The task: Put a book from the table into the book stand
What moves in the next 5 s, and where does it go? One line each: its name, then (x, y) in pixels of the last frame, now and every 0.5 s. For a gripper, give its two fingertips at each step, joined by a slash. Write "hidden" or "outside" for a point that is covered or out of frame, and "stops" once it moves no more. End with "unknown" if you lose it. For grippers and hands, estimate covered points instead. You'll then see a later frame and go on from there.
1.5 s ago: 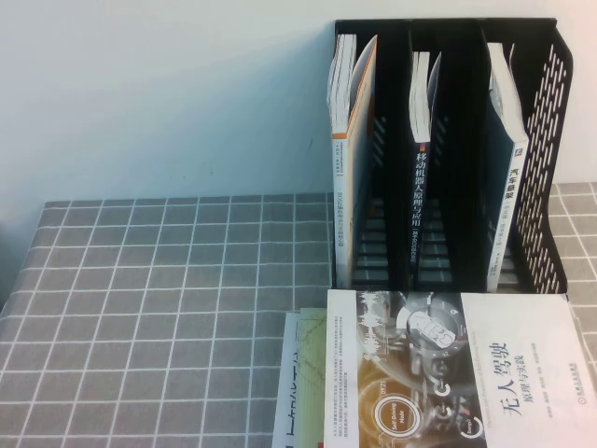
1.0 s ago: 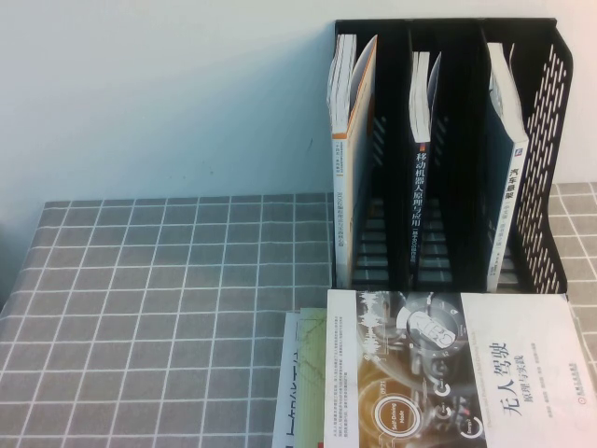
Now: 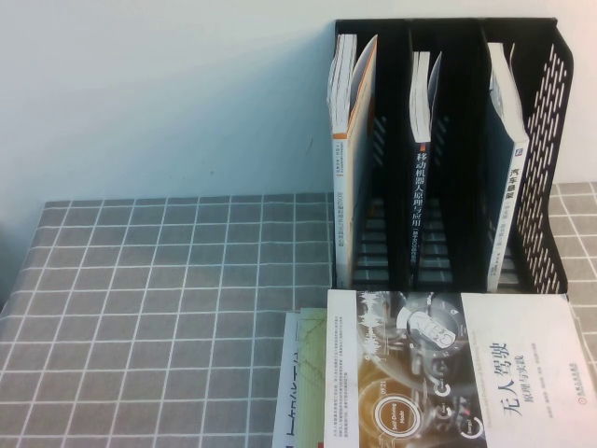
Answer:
white and brown book with steering wheel cover: (456, 382) (456, 382) (456, 382) (456, 382) (456, 382) (444, 382) (435, 382) (400, 382) (389, 382) stops
left gripper: outside outside outside (83, 336)/(80, 371) (220, 337)/(216, 351) (287, 314)/(279, 320) (308, 296)/(279, 321) (277, 320)/(250, 354) (275, 348)/(255, 384) (286, 357)/(267, 394) (292, 356)/(271, 393)
right gripper: outside outside outside outside outside (563, 364)/(566, 373) (556, 364)/(559, 374) (520, 367)/(523, 377) (508, 367)/(511, 377) (499, 367)/(501, 378) (518, 368)/(521, 378)

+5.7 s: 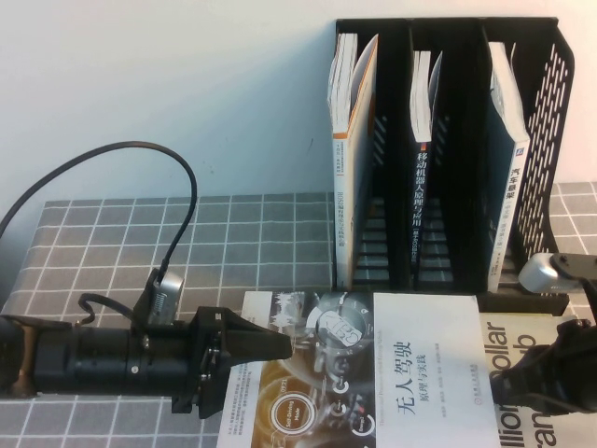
white and brown book with steering wheel cover: (359, 381) (359, 381) (319, 295) (279, 209) (265, 130) (338, 115) (341, 85) (321, 57) (301, 77) (319, 114) (337, 152)
left gripper: (292, 347)/(271, 378) (271, 358)/(263, 368) (244, 265)/(235, 273) (217, 171)/(207, 178) (200, 48)/(190, 59) (280, 22)/(269, 34) (286, 11)/(275, 17) (266, 0)/(256, 0) (256, 3)/(246, 4) (307, 19)/(295, 23) (359, 35)/(344, 43)

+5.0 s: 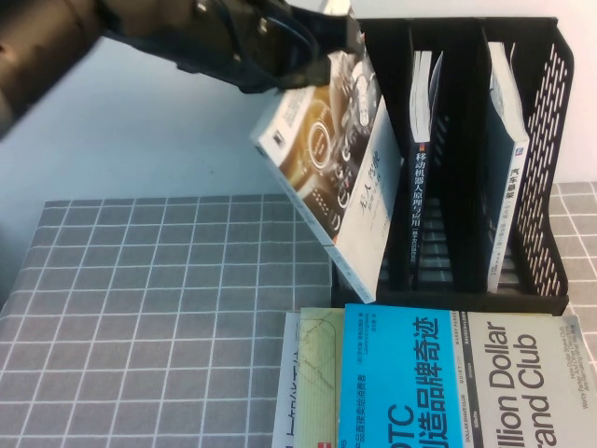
white and brown book with steering wheel cover: (337, 152) (341, 146) (350, 151) (360, 171) stops
left gripper: (359, 35)/(344, 43) (385, 49)/(345, 50) (394, 65)/(345, 63) (400, 45)/(341, 43) (286, 37)/(252, 17) (171, 197)/(164, 121) (151, 383)/(151, 275) (83, 442)/(85, 360) outside outside outside

